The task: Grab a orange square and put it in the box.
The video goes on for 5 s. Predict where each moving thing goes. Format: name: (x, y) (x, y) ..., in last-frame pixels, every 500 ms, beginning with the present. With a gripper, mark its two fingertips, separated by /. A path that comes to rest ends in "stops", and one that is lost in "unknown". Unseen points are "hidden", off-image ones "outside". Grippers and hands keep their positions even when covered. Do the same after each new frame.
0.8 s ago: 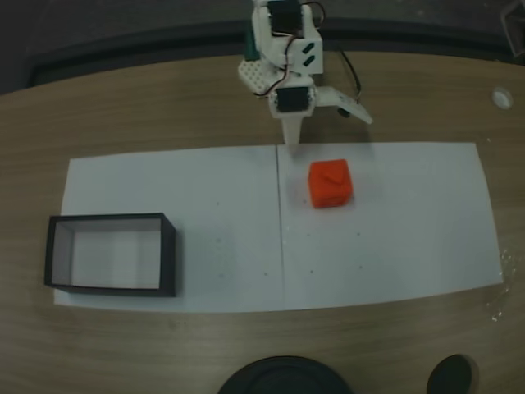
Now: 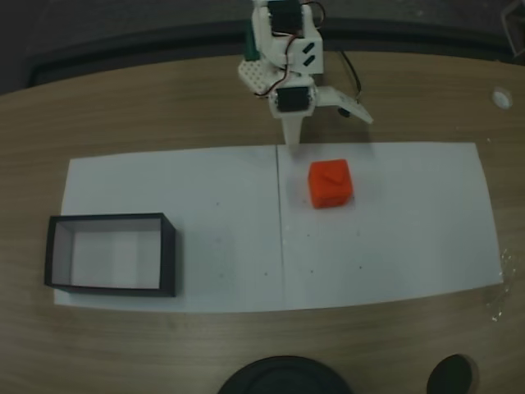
orange cube: (331, 184) (331, 184) (331, 184) (331, 184) (331, 184) (331, 184) (326, 184) (272, 183) (92, 185) (114, 218) (132, 245)
gripper: (297, 168)/(297, 168) (297, 168)/(297, 168) (301, 175)/(300, 173) (330, 155)/(307, 137) (342, 189)/(314, 142) (337, 189)/(310, 141) (334, 195)/(314, 159) (304, 219)/(299, 199) (65, 200)/(85, 190) (76, 239)/(93, 226) (101, 255)/(132, 222)

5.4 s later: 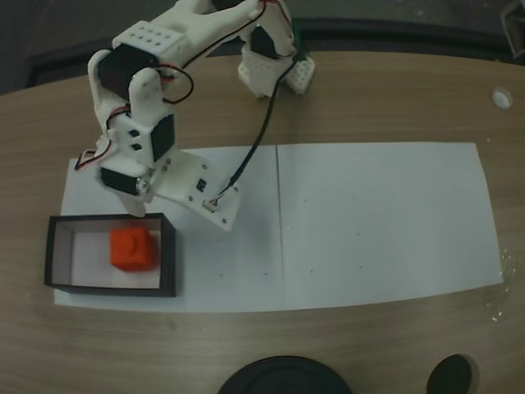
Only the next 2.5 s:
gripper: (118, 241)/(123, 235) (335, 79)/(333, 80) (322, 48)/(320, 50) (323, 26)/(323, 26) (327, 141)/(327, 141) (318, 171)/(318, 171)

